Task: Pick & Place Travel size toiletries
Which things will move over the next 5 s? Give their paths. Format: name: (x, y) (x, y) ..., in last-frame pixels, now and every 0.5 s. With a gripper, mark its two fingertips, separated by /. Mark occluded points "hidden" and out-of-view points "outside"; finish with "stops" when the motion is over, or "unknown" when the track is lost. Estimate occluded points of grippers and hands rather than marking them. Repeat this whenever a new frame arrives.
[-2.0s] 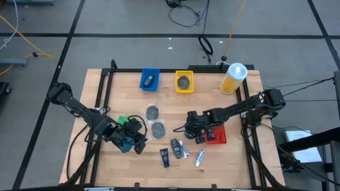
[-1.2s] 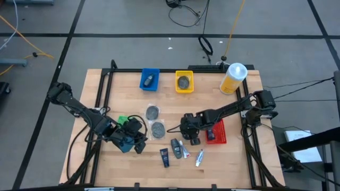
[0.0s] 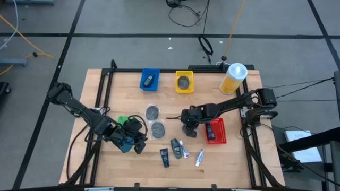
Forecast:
bagged round grey pad: (188, 129) (185, 127) (184, 126) (183, 122) (182, 117) (182, 112) (181, 108) (181, 104) stops
robot's left gripper: (146, 136)/(148, 139) (146, 136)/(148, 139) (148, 131)/(150, 135) (150, 126)/(152, 129) (145, 117)/(150, 123) (146, 109)/(152, 114) (161, 101)/(166, 104) (172, 101)/(176, 103) (175, 101)/(179, 103) (178, 100)/(179, 101) (178, 102)/(179, 102)
robot's right gripper: (186, 125)/(186, 125) (183, 123)/(183, 123) (182, 122)/(182, 122) (181, 119)/(181, 119) (181, 114)/(181, 114) (182, 108)/(182, 108) (180, 103)/(180, 103) (179, 98)/(179, 98) stops

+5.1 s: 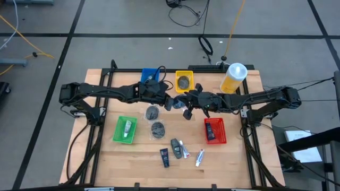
bagged round grey pad: (180, 101) (179, 97) (177, 83) (176, 75) (180, 80) (180, 82) stops
robot's left gripper: (178, 102)/(178, 102) (177, 99)/(178, 99) (173, 82)/(173, 82) (175, 76)/(175, 76) (177, 82)/(178, 82) (177, 81)/(179, 82) (178, 78)/(182, 80) (177, 83)/(179, 85) (161, 100)/(163, 102) (158, 127)/(159, 130) (155, 134)/(156, 141)
robot's right gripper: (178, 99)/(179, 98) (182, 97)/(185, 91) (187, 95)/(190, 89) (187, 100)/(190, 95) (187, 101)/(190, 97) (187, 100)/(190, 96) (186, 103)/(189, 98) (186, 108)/(189, 103) (188, 114)/(190, 109) (191, 121)/(192, 115) (198, 140)/(196, 133)

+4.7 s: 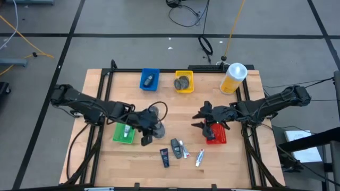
small white toothpaste tube: (200, 158) (200, 158) (200, 158) (198, 157) (197, 157) (195, 156) (191, 141) (186, 126) (181, 110) (178, 108) (176, 108)
robot's left gripper: (157, 130)/(158, 135) (154, 136)/(156, 143) (151, 142)/(153, 147) (150, 141)/(152, 148) (149, 140)/(152, 148) (150, 139)/(153, 146) (159, 132)/(161, 141) (172, 118)/(173, 127) (178, 108)/(179, 118) (179, 102)/(180, 112) (180, 105)/(180, 109)
robot's right gripper: (191, 125)/(192, 119) (199, 146)/(196, 140) (202, 155)/(197, 149) (203, 160)/(197, 154) (203, 159)/(199, 155) (200, 155)/(199, 154) (192, 143)/(192, 142) (185, 128)/(185, 127) (181, 114)/(181, 113) (176, 112)/(176, 111) (176, 112)/(176, 111)

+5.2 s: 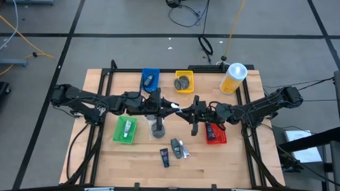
small white toothpaste tube: (176, 108) (176, 109) (167, 111) (146, 120) (122, 133) (126, 134) (127, 133) (129, 132) stops
robot's left gripper: (180, 106)/(180, 108) (180, 108)/(180, 110) (175, 109)/(175, 111) (147, 121)/(148, 122) (125, 126)/(126, 127) (125, 128)/(126, 129) (127, 128)/(129, 129) (125, 129)/(132, 132) (129, 130)/(135, 134) (141, 123)/(145, 129) (139, 127)/(143, 133)
robot's right gripper: (176, 112)/(176, 111) (176, 114)/(176, 109) (181, 117)/(182, 109) (183, 124)/(183, 117) (179, 129)/(179, 122) (178, 131)/(178, 124) (178, 131)/(178, 124) (176, 130)/(176, 122) (174, 126)/(174, 119) (167, 126)/(167, 119) (165, 127)/(166, 121)

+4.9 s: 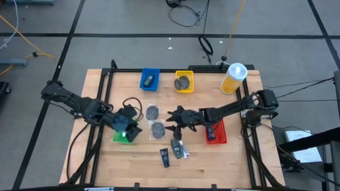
bagged round grey pad: (158, 130) (158, 130) (158, 130) (158, 130) (158, 129) (162, 128) (159, 129) (164, 125) (169, 111) (172, 98) (174, 86)
robot's left gripper: (139, 125)/(143, 131) (148, 131)/(149, 138) (154, 134)/(154, 140) (155, 135)/(155, 140) (152, 135)/(153, 140) (154, 136)/(154, 137) (155, 137)/(155, 137) (160, 126)/(160, 126) (169, 107)/(169, 107) (171, 85)/(171, 85) (171, 80)/(171, 80)
robot's right gripper: (164, 127)/(166, 121) (172, 121)/(174, 115) (187, 105)/(190, 99) (190, 108)/(193, 103) (189, 112)/(191, 107) (188, 112)/(190, 107) (187, 114)/(189, 109) (188, 118)/(189, 113) (188, 118)/(189, 112) (188, 108)/(191, 104) (190, 93)/(194, 88)

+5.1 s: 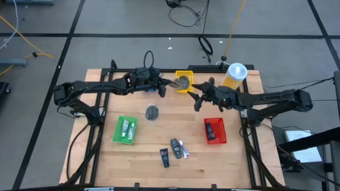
bagged round grey pad: (175, 84) (177, 88) (177, 88) (177, 86) (181, 78) (186, 77) (187, 81) (189, 83) stops
robot's left gripper: (171, 81)/(171, 81) (172, 85)/(172, 85) (172, 85)/(172, 85) (172, 84)/(172, 84) (169, 84)/(171, 87) (162, 96)/(164, 99) (151, 105)/(154, 108) (149, 107)/(151, 110) (146, 108)/(153, 113) (144, 114)/(150, 120) (143, 112)/(147, 120)
robot's right gripper: (187, 92)/(191, 86) (181, 95)/(184, 88) (176, 93)/(179, 87) (178, 87)/(178, 86) (183, 79)/(183, 78) (187, 77)/(188, 77) (186, 79)/(187, 78) (184, 77)/(188, 75) (191, 85)/(193, 81) (193, 91)/(194, 87) (192, 92)/(194, 87)

